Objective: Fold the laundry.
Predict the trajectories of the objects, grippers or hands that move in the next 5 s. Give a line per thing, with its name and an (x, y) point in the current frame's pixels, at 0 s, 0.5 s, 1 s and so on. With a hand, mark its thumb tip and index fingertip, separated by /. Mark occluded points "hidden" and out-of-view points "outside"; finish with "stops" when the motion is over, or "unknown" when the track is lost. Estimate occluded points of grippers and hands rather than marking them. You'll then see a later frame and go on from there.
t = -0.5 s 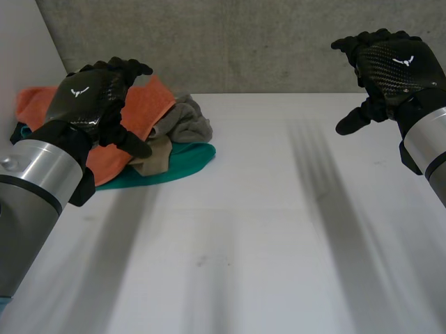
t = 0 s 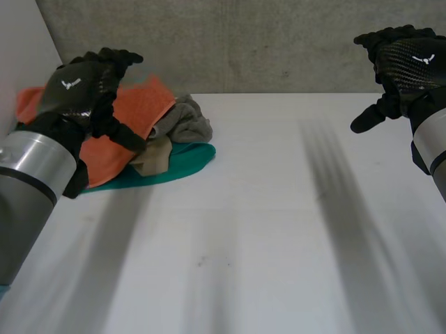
orange towel: (100, 125) (140, 139) (180, 152) (244, 207) (244, 210) (244, 210) (245, 209) (227, 210) (202, 224) (206, 215) (218, 189)
left black-gloved robot hand: (143, 148)/(141, 59) (182, 139)/(181, 77) (221, 131)/(221, 95) (274, 189)/(289, 116) (171, 239)/(187, 180) (183, 290)/(194, 245) (191, 265)/(199, 235) (155, 194)/(160, 174) (110, 134)/(114, 115) (111, 129)/(114, 110) (116, 122)/(120, 102)
right black-gloved robot hand: (353, 128)/(355, 41) (353, 132)/(354, 47) (353, 136)/(353, 53) (358, 141)/(358, 65) (332, 207)/(297, 143) (309, 237)/(272, 180) (315, 241)/(275, 189) (295, 261)/(270, 228) (305, 239)/(267, 186) (301, 169)/(280, 137) (315, 124)/(307, 104)

